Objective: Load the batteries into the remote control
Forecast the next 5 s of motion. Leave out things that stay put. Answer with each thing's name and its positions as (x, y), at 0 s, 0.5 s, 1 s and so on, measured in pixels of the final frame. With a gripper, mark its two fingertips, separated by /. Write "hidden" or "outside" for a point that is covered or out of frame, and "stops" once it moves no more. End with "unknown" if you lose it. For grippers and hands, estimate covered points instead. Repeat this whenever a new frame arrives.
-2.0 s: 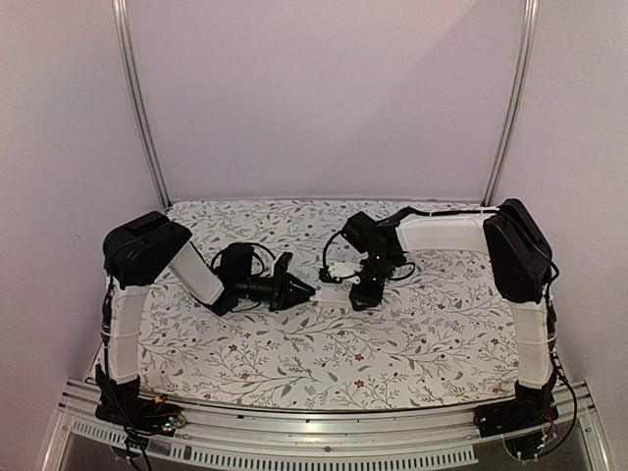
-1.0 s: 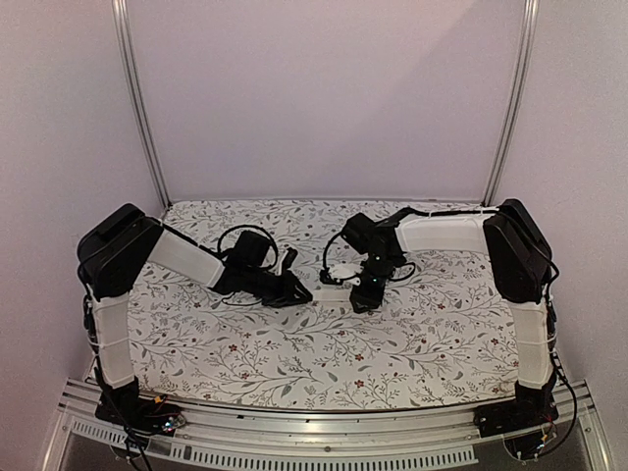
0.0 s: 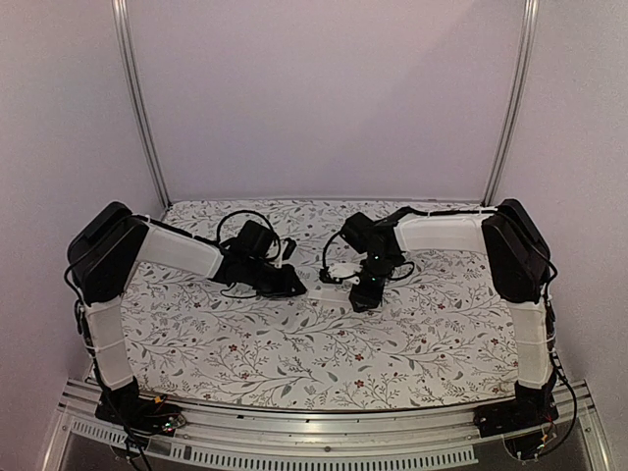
robot's left gripper: (301, 292)/(305, 292) (309, 292)/(313, 292) (310, 293)/(314, 293) (305, 295)/(310, 295) (302, 287)/(306, 287) (304, 297)/(306, 297) (311, 296)/(313, 296) (315, 295)/(317, 295) (318, 295)/(320, 295) (302, 290)/(311, 289) (306, 285)/(317, 286)
robot's right gripper: (357, 311)/(360, 298) (356, 311)/(360, 297) (356, 311)/(360, 298) (357, 310)/(360, 299) (357, 310)/(360, 299) (357, 310)/(360, 299) (357, 310)/(360, 299) (357, 310)/(360, 299) (357, 310)/(361, 297) (356, 305)/(363, 285) (384, 272)/(412, 256)

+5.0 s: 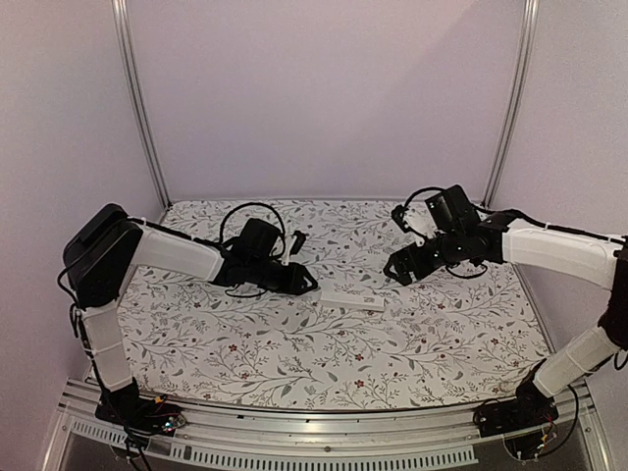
robot's left gripper: (306, 285)/(317, 286) (294, 264)/(322, 268) (311, 283)/(327, 288) (317, 287)/(328, 291) (320, 293)/(327, 296) (322, 294)/(326, 295) (324, 295)/(327, 296) (326, 294)/(328, 295) (326, 295)/(332, 297) (334, 286)/(352, 300) (351, 293)/(358, 309)
robot's right gripper: (384, 272)/(412, 256) (393, 272)/(421, 271) (384, 292)/(403, 296) (379, 298)/(394, 304) (378, 301)/(388, 306) (378, 301)/(385, 304) (378, 300)/(384, 304) (379, 300)/(383, 303) (381, 296)/(387, 301) (391, 275)/(406, 288) (401, 263)/(416, 274)

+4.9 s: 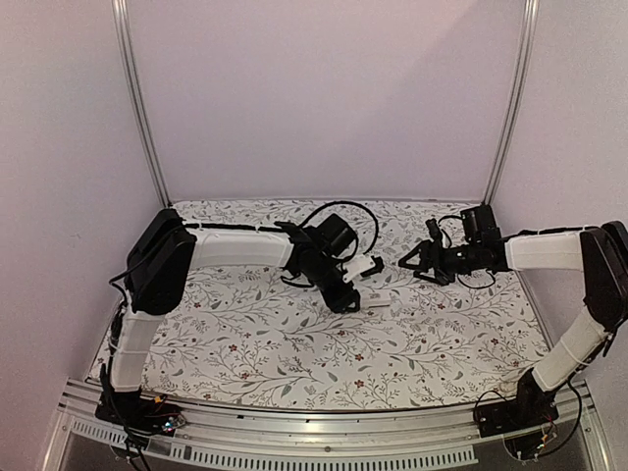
white remote control: (359, 300) (358, 297) (357, 294) (347, 289) (339, 285) (330, 282) (334, 286) (347, 287) (350, 290) (353, 297) (355, 299)
robot's left gripper: (349, 295)/(357, 311) (349, 293)/(355, 307) (346, 295)/(350, 302) (335, 297)/(340, 300) (327, 297)/(339, 299) (316, 291)/(325, 293) (321, 296)/(328, 297) (340, 293)/(346, 293) (342, 293)/(348, 292) (334, 290)/(352, 288) (315, 274)/(343, 274)
robot's right gripper: (401, 263)/(415, 274) (404, 264)/(418, 274) (404, 264)/(418, 274) (403, 264)/(417, 275) (403, 264)/(417, 275) (403, 265)/(417, 275) (388, 271)/(403, 284) (353, 260)/(369, 273) (353, 266)/(361, 271) (355, 271)/(363, 276) (355, 275)/(363, 278)

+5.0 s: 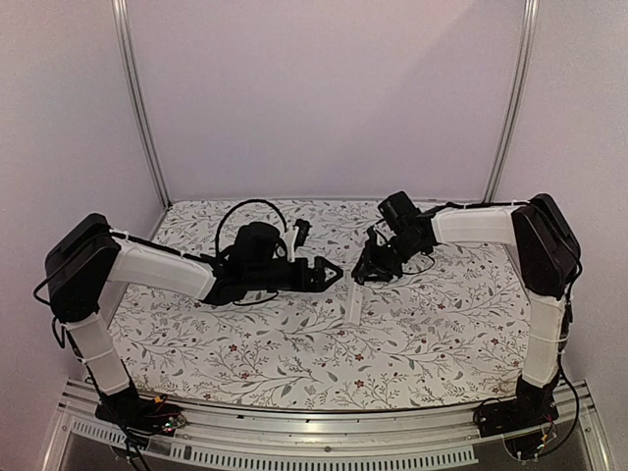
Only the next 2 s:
robot's left gripper: (315, 274)/(342, 274) (304, 282)/(332, 282) (293, 267)/(323, 269) (244, 219)/(278, 219) (217, 267)/(252, 265)
robot's right gripper: (354, 276)/(362, 279) (343, 286)/(362, 292) (343, 278)/(370, 286) (402, 230)/(428, 237) (424, 270)/(451, 274)

